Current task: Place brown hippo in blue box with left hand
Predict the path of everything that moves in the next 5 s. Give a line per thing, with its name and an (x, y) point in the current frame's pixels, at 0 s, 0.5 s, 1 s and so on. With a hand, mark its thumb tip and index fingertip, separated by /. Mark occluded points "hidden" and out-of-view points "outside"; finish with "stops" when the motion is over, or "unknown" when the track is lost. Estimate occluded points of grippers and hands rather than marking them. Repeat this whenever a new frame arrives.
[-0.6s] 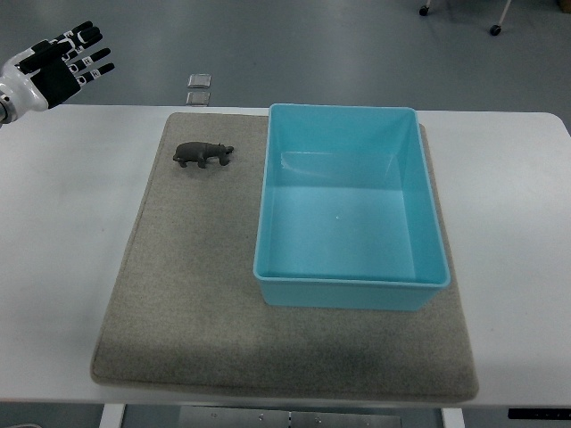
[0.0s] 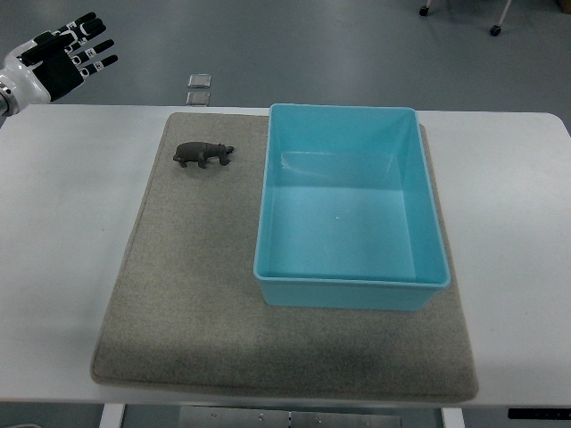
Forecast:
black and white robot hand: (100, 24)/(94, 14) (123, 36)/(117, 13) (147, 48)/(140, 12) (169, 73)/(165, 23) (183, 139)/(195, 71) (190, 166)/(213, 104) (201, 173)/(223, 117) (195, 173)/(218, 126) (196, 168)/(217, 135) (198, 162)/(217, 138) (198, 160)/(216, 139)

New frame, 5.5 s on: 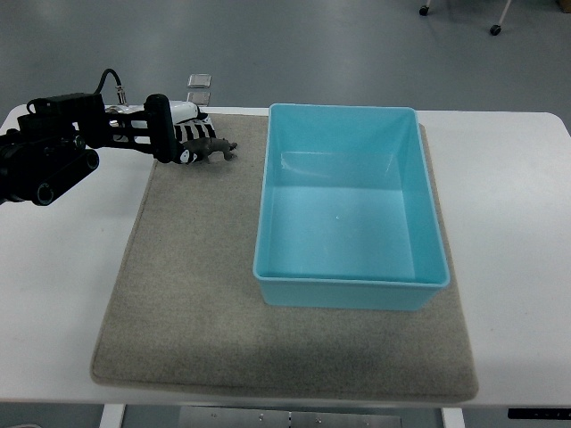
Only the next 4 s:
brown toy hippo: (206, 149) (214, 114) (252, 141) (298, 182) (335, 216) stops
black and white robot hand: (198, 159)/(215, 140) (201, 124)/(223, 103) (238, 142)/(271, 110) (283, 172)/(329, 127) (310, 187)/(363, 133) (262, 138)/(296, 96) (215, 89)/(230, 58) (174, 50)/(175, 28) (161, 50)/(161, 31)

